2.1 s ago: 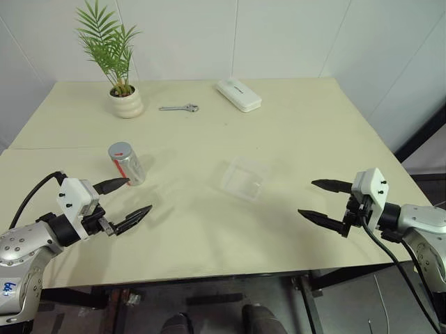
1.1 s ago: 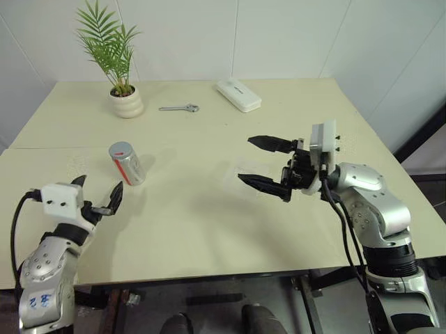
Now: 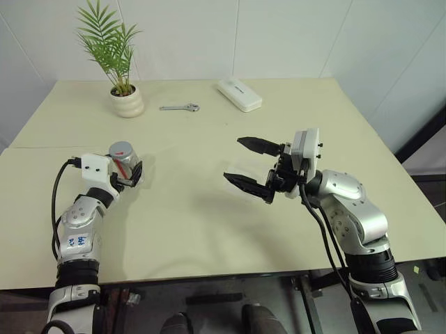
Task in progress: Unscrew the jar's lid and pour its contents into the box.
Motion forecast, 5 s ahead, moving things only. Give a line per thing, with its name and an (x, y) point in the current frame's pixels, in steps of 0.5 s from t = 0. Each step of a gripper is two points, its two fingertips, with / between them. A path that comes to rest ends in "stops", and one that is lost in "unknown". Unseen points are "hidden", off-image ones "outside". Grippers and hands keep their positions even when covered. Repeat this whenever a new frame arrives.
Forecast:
silver jar with red stripe: (128, 166) (130, 164) (178, 163) (195, 174) (197, 177) (198, 178) (200, 184) (196, 186) stops
grey lid with red arrow: (120, 150) (125, 151) (172, 148) (191, 159) (194, 163) (195, 162) (197, 167) (193, 168) stops
left gripper: (111, 154)/(141, 161) (117, 159)/(141, 160) (171, 156)/(189, 165) (189, 165)/(204, 179) (192, 169)/(207, 183) (196, 170)/(210, 184) (204, 175)/(213, 192) (200, 175)/(209, 193) (198, 173)/(207, 191) stops
right gripper: (237, 140)/(224, 174) (238, 141)/(224, 173) (219, 135)/(203, 164) (190, 145)/(172, 175) (194, 148)/(178, 172) (190, 149)/(181, 170) (186, 155)/(187, 181) (188, 147)/(190, 180) (185, 142)/(184, 179) (175, 147)/(171, 183) (176, 143)/(174, 179)

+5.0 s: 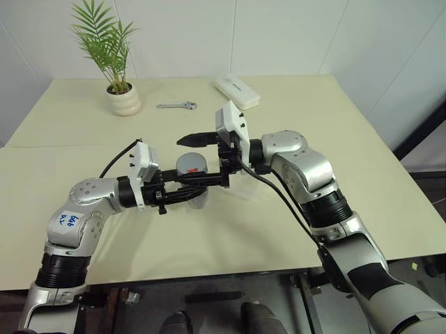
right gripper: (176, 143)/(174, 179) (234, 115)/(228, 145) (209, 133)/(205, 167) (172, 147)/(169, 185) (177, 147)/(174, 183) (192, 148)/(191, 182) (184, 149)/(185, 183) (170, 148)/(170, 183) (174, 147)/(173, 183) (182, 148)/(181, 182) (176, 154)/(176, 186)

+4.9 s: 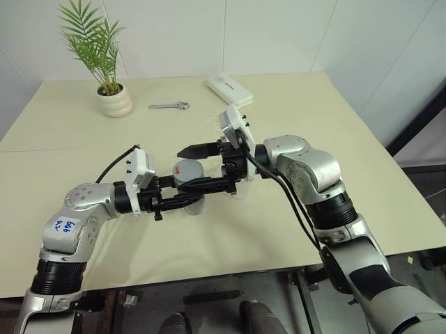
silver jar with red stripe: (190, 189) (190, 187) (191, 188) (188, 183) (191, 178) (208, 153) (231, 138) (247, 134) (252, 134) (215, 125) (127, 148)
grey lid with red arrow: (188, 170) (188, 168) (210, 132) (283, 163) (295, 181) (300, 186) (307, 188) (311, 190) (315, 192) (313, 191) (298, 184)
small dark screw: hidden hidden hidden hidden hidden hidden hidden hidden (254, 193) (253, 193) (241, 190)
left gripper: (194, 178)/(203, 196) (194, 177)/(204, 194) (195, 178)/(204, 196) (192, 173)/(202, 189) (194, 169)/(205, 184) (209, 145)/(218, 160) (236, 124)/(241, 141) (254, 138)/(259, 132) (261, 139)/(266, 134) (219, 111)/(227, 127) (114, 141)/(139, 145)
right gripper: (177, 154)/(176, 187) (174, 154)/(173, 180) (199, 119)/(196, 134) (281, 152)/(268, 162) (306, 166)/(286, 174) (305, 161)/(287, 185) (307, 162)/(286, 184) (306, 164)/(283, 182) (301, 163)/(279, 180) (295, 164)/(273, 182) (274, 161)/(259, 190)

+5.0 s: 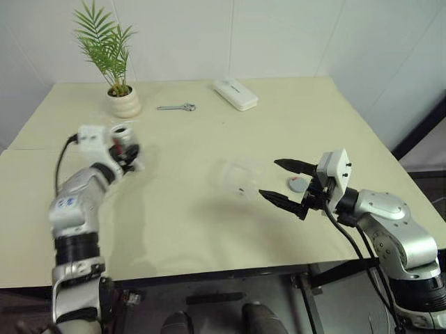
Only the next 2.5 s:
silver jar with red stripe: (127, 148) (75, 169) (53, 180) (47, 183) (41, 186) (38, 188)
left gripper: (114, 141)/(139, 145) (61, 162)/(87, 164) (48, 171)/(83, 177) (80, 173)/(109, 191) (113, 175)/(135, 205) (133, 173)/(151, 207)
right gripper: (274, 161)/(259, 190) (263, 158)/(251, 190) (260, 157)/(250, 191) (267, 159)/(258, 192) (273, 161)/(266, 194) (277, 163)/(270, 196)

